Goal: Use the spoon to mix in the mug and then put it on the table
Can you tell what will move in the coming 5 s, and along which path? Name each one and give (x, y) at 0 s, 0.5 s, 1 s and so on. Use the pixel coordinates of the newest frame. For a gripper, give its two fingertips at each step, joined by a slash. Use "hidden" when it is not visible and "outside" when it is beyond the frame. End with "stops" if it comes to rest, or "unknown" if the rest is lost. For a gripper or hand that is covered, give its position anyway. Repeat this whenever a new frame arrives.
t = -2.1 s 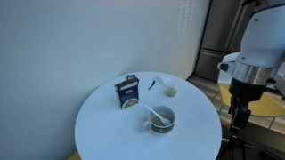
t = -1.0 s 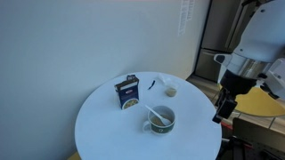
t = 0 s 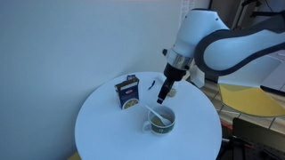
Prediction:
white plastic spoon: (160, 116) (160, 116) (160, 116) (160, 116) (160, 116) (160, 117) (160, 117) (160, 118) (161, 115) (156, 111) (150, 114)
gripper: (165, 92)/(159, 102) (162, 93)/(156, 104) (150, 98)/(144, 109) (145, 102)/(139, 114) (145, 102)/(138, 114) (149, 103)/(141, 116) (150, 107)/(144, 115) (147, 110)/(146, 112) (147, 105)/(146, 107) (142, 102)/(141, 103) (138, 103)/(137, 105)

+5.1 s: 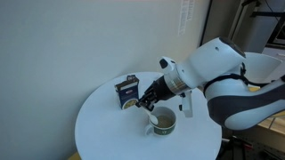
white plastic spoon: (150, 114) (150, 115) (150, 120) (149, 123) (151, 122) (156, 121) (162, 116) (164, 112) (160, 120) (161, 117) (163, 108)
gripper: (138, 103)/(137, 105) (139, 103)/(139, 105) (137, 113)/(137, 115) (137, 115)/(136, 117) (141, 114)/(140, 116) (147, 114)/(146, 115) (153, 106)/(152, 108) (154, 103)/(153, 105) (149, 114)/(149, 116) (151, 107)/(150, 109) (153, 97)/(152, 98)

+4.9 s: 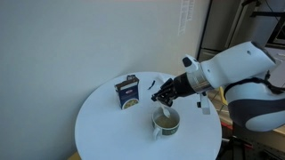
white plastic spoon: (163, 108) (160, 108) (157, 108) (157, 103) (158, 89) (156, 86) (165, 92) (181, 105) (190, 103) (192, 110) (192, 114)
gripper: (153, 97)/(153, 99) (148, 90)/(148, 91) (143, 97)/(142, 99) (149, 89)/(148, 90) (150, 72)/(149, 73) (147, 72)/(146, 73) (154, 80)/(153, 82) (168, 93)/(167, 94) (178, 92)/(177, 93) (182, 101)/(181, 102) (185, 104)/(181, 106)

